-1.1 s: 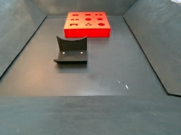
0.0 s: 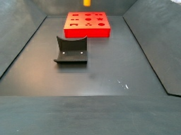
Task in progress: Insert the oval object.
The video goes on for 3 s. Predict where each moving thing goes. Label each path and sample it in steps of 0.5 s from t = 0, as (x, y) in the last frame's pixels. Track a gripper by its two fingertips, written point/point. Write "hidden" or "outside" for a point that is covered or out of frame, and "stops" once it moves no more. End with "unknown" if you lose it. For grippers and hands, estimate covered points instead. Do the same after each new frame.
yellow oval peg: (87, 1) (88, 3) (88, 5) (89, 6) (89, 7) (88, 9) (86, 13)
robot gripper: outside outside outside (85, 2)/(92, 2) (85, 4)/(92, 4) (84, 6)/(92, 6) (82, 10)/(90, 10)

